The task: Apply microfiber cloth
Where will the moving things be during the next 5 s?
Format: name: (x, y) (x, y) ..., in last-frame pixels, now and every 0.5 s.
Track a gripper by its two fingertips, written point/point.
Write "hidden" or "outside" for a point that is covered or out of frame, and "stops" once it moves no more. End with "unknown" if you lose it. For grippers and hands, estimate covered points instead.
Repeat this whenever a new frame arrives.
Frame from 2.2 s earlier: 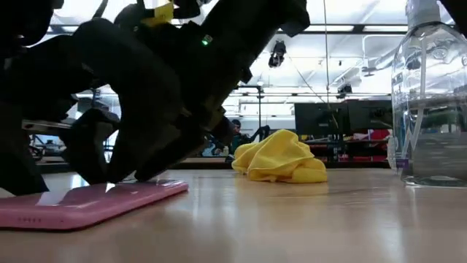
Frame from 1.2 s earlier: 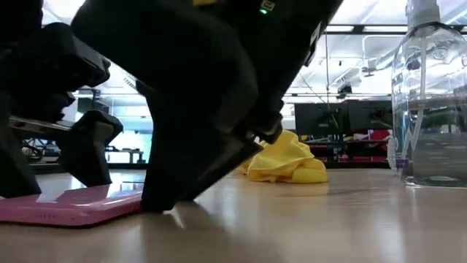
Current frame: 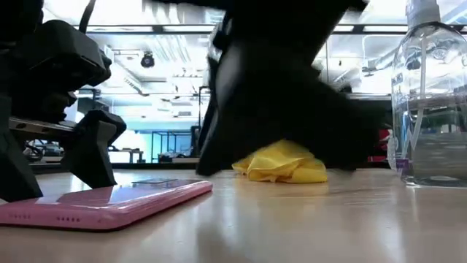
pink smartphone: (104, 202) (88, 187) (72, 171) (76, 177) (84, 187) (92, 198) (71, 196) (50, 192) (50, 192) (18, 188) hidden
left gripper: (31, 204)/(108, 189) (30, 204)/(107, 189) (29, 204)/(107, 189) (22, 204)/(101, 189) (13, 204)/(95, 190) (4, 205)/(89, 190) (29, 160)/(110, 163) (60, 129)/(133, 143) (82, 191)/(139, 180) (18, 191)/(56, 175) (0, 132)/(35, 132)
right gripper: (202, 174)/(200, 152) (168, 173)/(177, 162) (134, 173)/(154, 172) (143, 172)/(160, 172) (162, 172)/(174, 170) (182, 172)/(187, 168) (190, 178)/(194, 173) (202, 182)/(203, 177) (234, 177)/(228, 172) (254, 176)/(244, 167) (263, 139)/(254, 126)

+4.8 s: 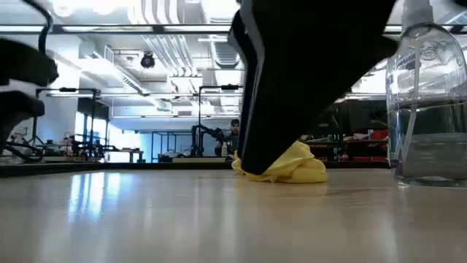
clear spray bottle: (430, 101) (430, 101) (430, 101) (430, 101) (429, 101) (425, 101) (419, 99) stops
left gripper: (0, 179)/(0, 162) (0, 62)/(88, 85) (91, 62)/(144, 58) (117, 71)/(157, 53) (103, 88)/(142, 65) (94, 102)/(127, 71) (93, 94)/(119, 53) (88, 93)/(112, 52) (90, 90)/(112, 47) (91, 87)/(112, 42) (93, 86)/(114, 41)
right gripper: (252, 174)/(241, 159) (279, 87)/(273, 77) outside (363, 23)/(409, 15) (380, 48)/(393, 43) (416, 84)/(370, 84) (466, 91)/(358, 93) (466, 88)/(356, 91) (466, 69)/(361, 73) (466, 51)/(367, 55) (466, 37)/(374, 40)

